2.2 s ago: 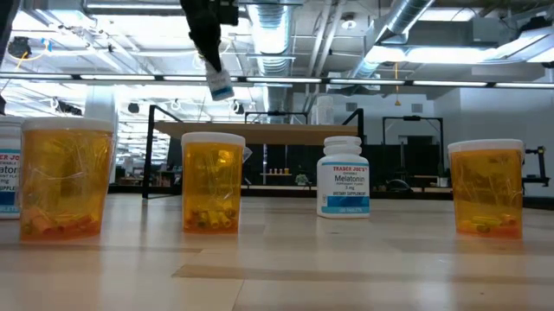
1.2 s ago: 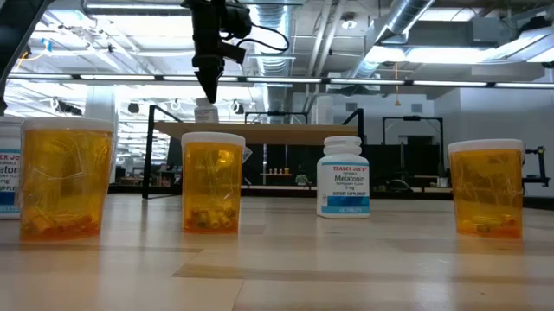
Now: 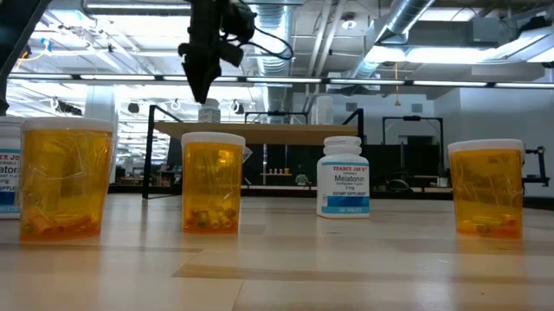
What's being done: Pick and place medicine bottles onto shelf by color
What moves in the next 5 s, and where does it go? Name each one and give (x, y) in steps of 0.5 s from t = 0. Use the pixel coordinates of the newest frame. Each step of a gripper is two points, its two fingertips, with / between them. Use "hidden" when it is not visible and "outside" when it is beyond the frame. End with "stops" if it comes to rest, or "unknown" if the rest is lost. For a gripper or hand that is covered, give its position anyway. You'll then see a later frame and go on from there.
robot's left gripper: (202, 104)/(198, 103) (211, 109)/(208, 109) (219, 108)/(216, 110) (206, 109)/(201, 109) (216, 109)/(212, 110) (224, 108)/(221, 110) (215, 88)/(211, 82) (172, 36)/(161, 17) (100, 90)/(74, 75) (56, 111)/(3, 88) (52, 133)/(3, 114)

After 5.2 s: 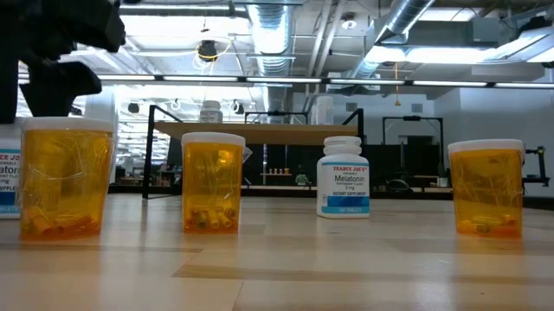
white melatonin bottle: (3, 159) (41, 149) (97, 122) (196, 54) (199, 89) (199, 106) (201, 108) stops
white melatonin bottle: (343, 178) (343, 178) (343, 178) (343, 178) (343, 178) (343, 178) (343, 178) (343, 178) (343, 178) (335, 178) (296, 176)
robot's left gripper: (51, 141)/(2, 124) (38, 177)/outside (100, 127)/(80, 123) (202, 57)/(197, 55) (199, 103)/(195, 102) (203, 110)/(198, 110) (210, 108)/(204, 110) (219, 84)/(215, 85) (242, 40)/(240, 25) (293, 50)/(291, 32) (228, 86)/(222, 74)
robot's right gripper: outside outside outside outside outside outside outside outside outside outside/(461, 3) (405, 152)/(404, 151)

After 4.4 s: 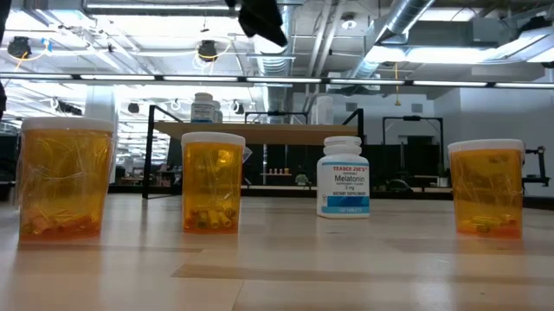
white melatonin bottle: (343, 178) (304, 177) (266, 175) (239, 175) (231, 177) (231, 176) (227, 176) stops
robot's left gripper: (285, 45)/(281, 29) (248, 80)/(244, 67) (190, 56)/(183, 45) (186, 35)/(183, 22) (185, 38)/(181, 27) (185, 39)/(181, 28) (185, 39)/(180, 29) (212, 49)/(211, 41) (225, 95)/(222, 89) (227, 128)/(232, 122) (224, 148)/(228, 144)
robot's right gripper: outside (421, 121)/(419, 121) (321, 195)/(327, 195) (276, 138)/(282, 139) (231, 158)/(243, 162) (239, 177)/(250, 178) (246, 175)/(257, 176) (430, 81)/(419, 88) outside outside outside

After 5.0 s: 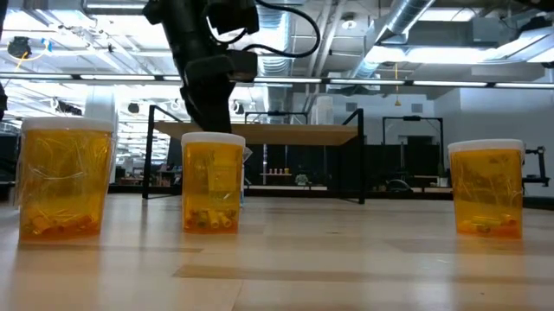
white melatonin bottle: (225, 175) (225, 175) (225, 175) (223, 143) (210, 85) (196, 79) (197, 92) (195, 98) (197, 103) stops
robot's left gripper: (224, 148)/(228, 144) (228, 179)/(231, 181) (231, 175)/(233, 175) (225, 169)/(225, 167) (217, 63)/(212, 57) (203, 81)/(199, 78) (206, 92)/(202, 90) (206, 97)/(202, 95) (205, 98)/(200, 96) (214, 81)/(209, 80) (203, 47)/(196, 30)

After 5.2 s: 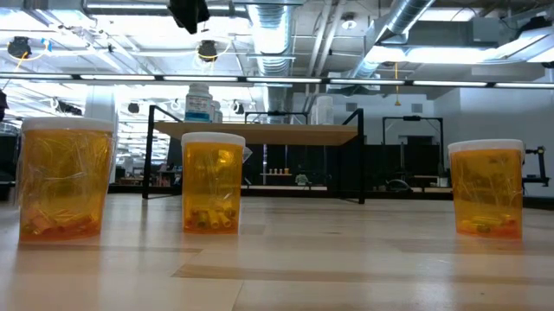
robot's left gripper: (193, 33)/(182, 11) (171, 6)/outside (166, 6)/outside (166, 13)/outside (166, 13)/outside (170, 16)/outside stops
robot's right gripper: outside (529, 59)/(508, 71) (544, 67)/(517, 89) (499, 7)/(473, 30) (499, 17)/(458, 55) (507, 81)/(460, 110) (507, 109)/(453, 125) (506, 115)/(457, 127) (518, 115)/(464, 127) (511, 133)/(457, 142) (504, 131)/(452, 141)

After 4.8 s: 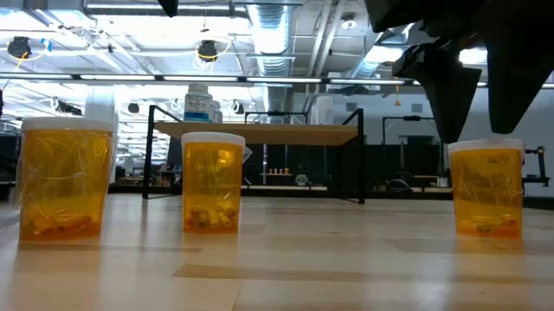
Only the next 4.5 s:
orange pill bottle: (487, 188) (487, 188) (489, 188) (481, 185) (441, 145) (368, 91) (317, 85) (266, 79) (281, 96) (288, 102)
robot's left gripper: (172, 16)/outside (172, 16)/outside (172, 16)/outside (173, 16)/outside (174, 15)/outside outside outside stops
robot's right gripper: (504, 131)/(452, 141) (504, 130)/(451, 141) (511, 152)/(459, 157) (515, 191)/(462, 185) (480, 157)/(446, 159) (351, 63)/(334, 75) (268, 41)/(265, 45) (264, 78)/(264, 79) (281, 95)/(279, 98) (289, 101)/(287, 105)

